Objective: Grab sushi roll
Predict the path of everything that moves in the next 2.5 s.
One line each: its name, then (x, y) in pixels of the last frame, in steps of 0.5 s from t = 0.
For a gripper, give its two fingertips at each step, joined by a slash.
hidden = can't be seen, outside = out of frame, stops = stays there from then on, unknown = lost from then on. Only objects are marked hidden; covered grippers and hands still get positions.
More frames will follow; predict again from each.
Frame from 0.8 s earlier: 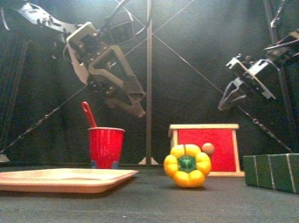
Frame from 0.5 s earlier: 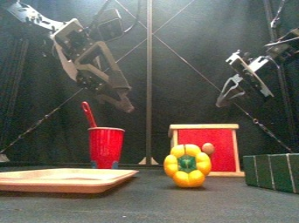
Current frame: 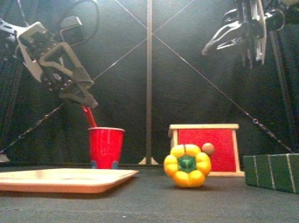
left gripper: (93, 83)/(96, 106) (85, 81)/(86, 103) (85, 82)/(86, 104) (84, 83)/(85, 106) stops
right gripper: (203, 53)/(205, 54) (221, 70)/(224, 71) (238, 93)/(248, 104) (249, 124)/(266, 137) (256, 159)/(273, 164) (262, 175)/(274, 174)

